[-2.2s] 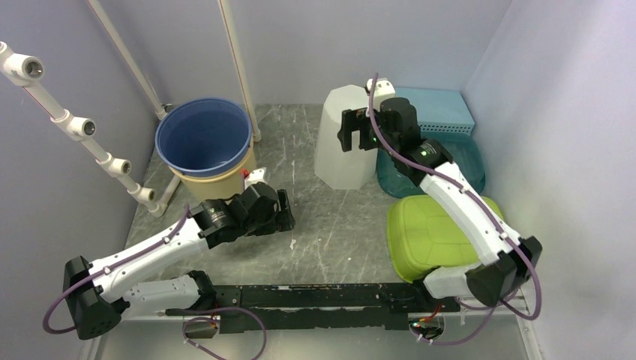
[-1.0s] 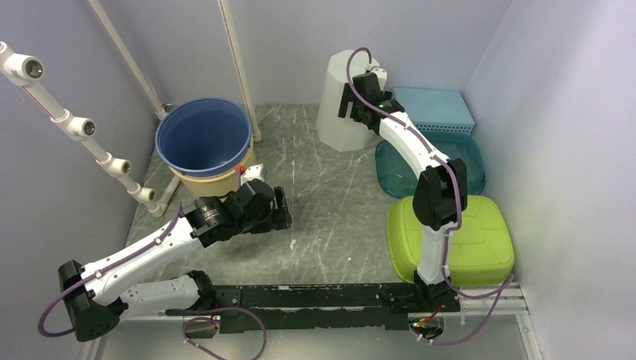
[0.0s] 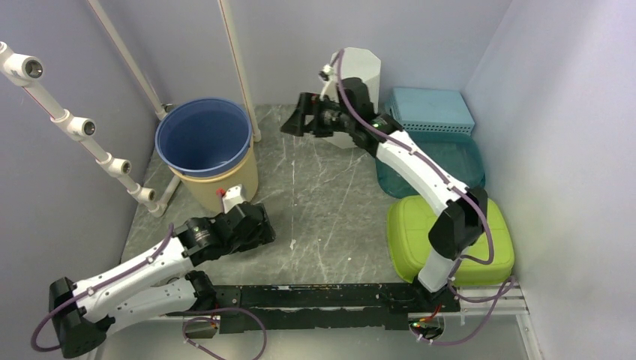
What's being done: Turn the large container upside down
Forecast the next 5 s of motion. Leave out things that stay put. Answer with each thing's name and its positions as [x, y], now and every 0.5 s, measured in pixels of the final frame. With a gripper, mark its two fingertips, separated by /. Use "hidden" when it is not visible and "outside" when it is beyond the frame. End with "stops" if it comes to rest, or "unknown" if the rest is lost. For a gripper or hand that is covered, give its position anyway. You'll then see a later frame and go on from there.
blue bucket: [205, 140] [205, 140] [205, 142] [235, 145] [294, 147] [308, 160] [306, 165] [306, 169] [309, 171] [316, 160] [316, 159]
beige bucket: [212, 164] [212, 164] [212, 165] [239, 166] [296, 167] [309, 176] stops
robot's left gripper: [248, 241]/[274, 232] [242, 248]/[267, 238] [240, 244]/[266, 234] [266, 215]/[290, 212] [272, 203]/[295, 203] [262, 185]/[288, 177] [265, 185]/[280, 181] [262, 180]/[263, 179] [263, 177]/[267, 176] [229, 189]/[256, 178] [252, 198]/[280, 192]
robot's right gripper: [283, 128]/[304, 129] [239, 133]/[261, 131] [245, 137]/[253, 136] [279, 131]/[280, 131] [339, 136]/[339, 136] [352, 145]/[353, 145] [349, 148]/[349, 148] [341, 156]/[348, 155] [346, 155]/[347, 154] [355, 154]/[356, 154] [353, 155]/[354, 155]

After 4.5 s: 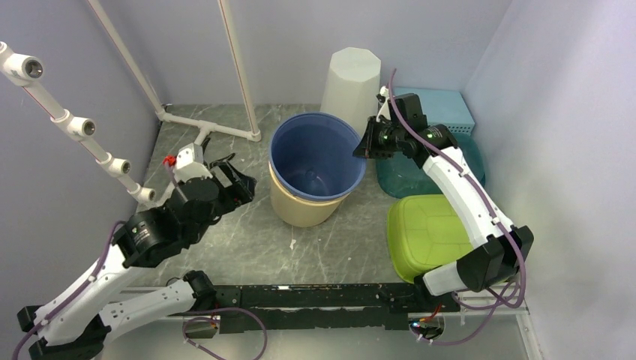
robot's left gripper: [228, 190]/[255, 179] [253, 199]/[281, 193] [252, 195]/[276, 188] [256, 195]/[279, 187] [255, 192]/[278, 183] [254, 183]/[275, 177] [256, 187]/[279, 179] [261, 193]/[285, 185] [261, 196]/[285, 188] [259, 191]/[284, 185] [268, 186]/[292, 183]

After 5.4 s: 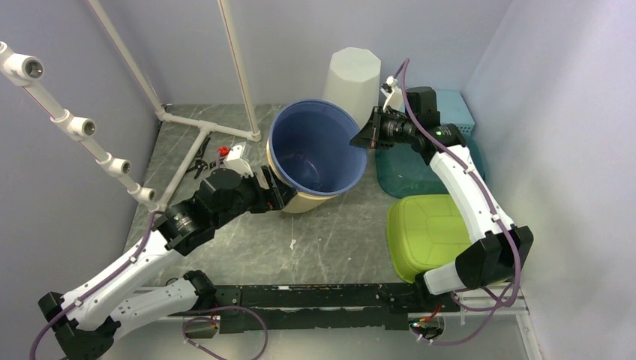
blue bucket: [316, 149] [316, 146] [318, 150] [319, 152] [319, 152] [322, 153] [327, 164] stops
beige bucket: [309, 163] [306, 158] [311, 161] [315, 161] [315, 160] [312, 162] [319, 178] stops
robot's left gripper: [272, 192]/[295, 190] [271, 191]/[295, 189] [271, 193]/[294, 191] [271, 196]/[295, 193] [268, 197]/[292, 193] [250, 208]/[277, 203] [254, 197]/[281, 192] [259, 193]/[283, 188] [261, 203]/[285, 197] [261, 210]/[286, 204] [262, 211]/[287, 204]
robot's right gripper: [351, 142]/[351, 143] [349, 139]/[349, 139] [353, 145]/[354, 145] [354, 145]/[355, 145] [355, 147]/[356, 147] [358, 146]/[359, 146] [365, 158]/[366, 158] [360, 157]/[361, 157] [359, 151]/[360, 152] [358, 148]/[359, 148] [362, 155]/[363, 155]

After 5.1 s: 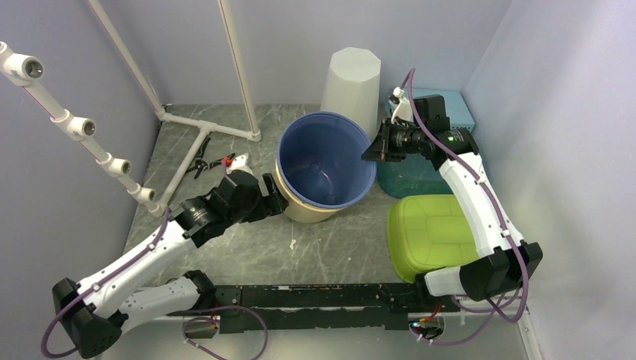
beige bucket: [318, 174] [317, 178] [315, 179] [315, 180] [316, 175] [317, 169] [321, 168] [327, 180] [324, 190] [318, 190] [320, 181]
robot's left gripper: [261, 209]/[286, 202] [261, 199]/[284, 192] [264, 196]/[287, 192] [263, 191]/[284, 186] [265, 194]/[288, 188] [266, 198]/[288, 191] [267, 198]/[290, 191] [266, 199]/[290, 192] [257, 192]/[281, 187] [259, 181]/[285, 179] [263, 187]/[283, 185]

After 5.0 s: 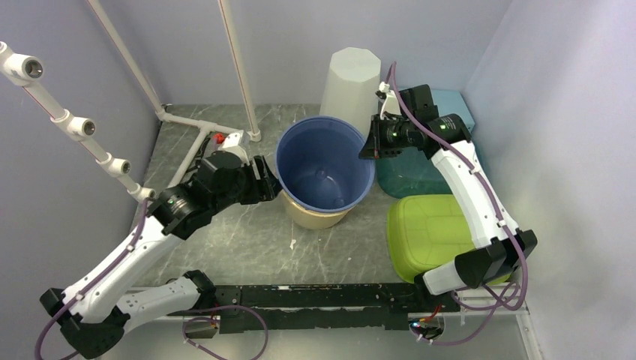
blue bucket: [324, 166] [320, 163] [321, 168] [322, 177] [320, 179] [314, 180] [311, 180] [309, 180] [301, 188] stops
beige bucket: [320, 180] [318, 176] [316, 184] [318, 194] [317, 195] [315, 195] [314, 195] [312, 195] [306, 202] stops
robot's left gripper: [263, 188]/[283, 185] [259, 207]/[282, 203] [248, 192]/[272, 185] [265, 171]/[289, 165] [276, 176]/[281, 175] [270, 179]/[271, 178] [270, 177]/[271, 177] [267, 178]/[268, 178] [258, 179]/[259, 179] [262, 174]/[263, 174] [264, 169]/[264, 169]
robot's right gripper: [359, 156]/[361, 156] [352, 149]/[353, 149] [361, 164]/[363, 164] [357, 166]/[359, 166] [357, 167]/[358, 167] [346, 168]/[353, 168] [342, 165]/[352, 166] [336, 161]/[350, 162] [325, 159]/[339, 160] [328, 164]/[340, 163] [337, 164]/[338, 164]

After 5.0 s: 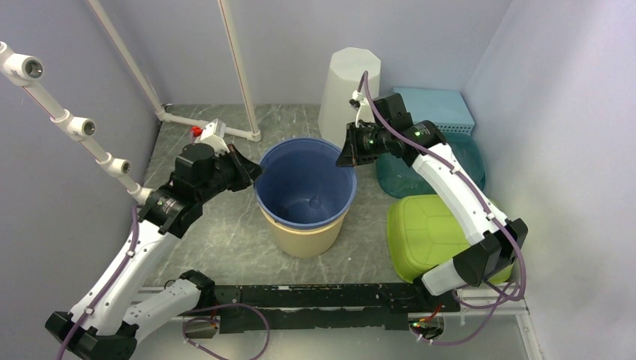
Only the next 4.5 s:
blue bucket: [305, 186] [316, 170] [316, 167] [317, 164] [316, 160] [314, 157] [310, 158] stops
beige bucket: [305, 205] [310, 196] [309, 193] [308, 188] [306, 180] [306, 174] [311, 172] [319, 169] stops
robot's left gripper: [264, 169]/[264, 169] [243, 171]/[265, 164] [253, 190]/[270, 182] [265, 188]/[277, 181] [266, 184]/[277, 177] [261, 185]/[273, 179] [252, 194]/[267, 187] [250, 200]/[265, 193] [245, 192]/[266, 183] [268, 171]/[278, 167]
robot's right gripper: [338, 164]/[339, 164] [351, 159]/[352, 160] [351, 159]/[352, 159] [352, 156]/[353, 156] [350, 151]/[351, 151] [349, 148]/[350, 148] [347, 147]/[348, 148] [345, 144]/[346, 145] [349, 142]/[351, 143] [350, 143]/[351, 144]

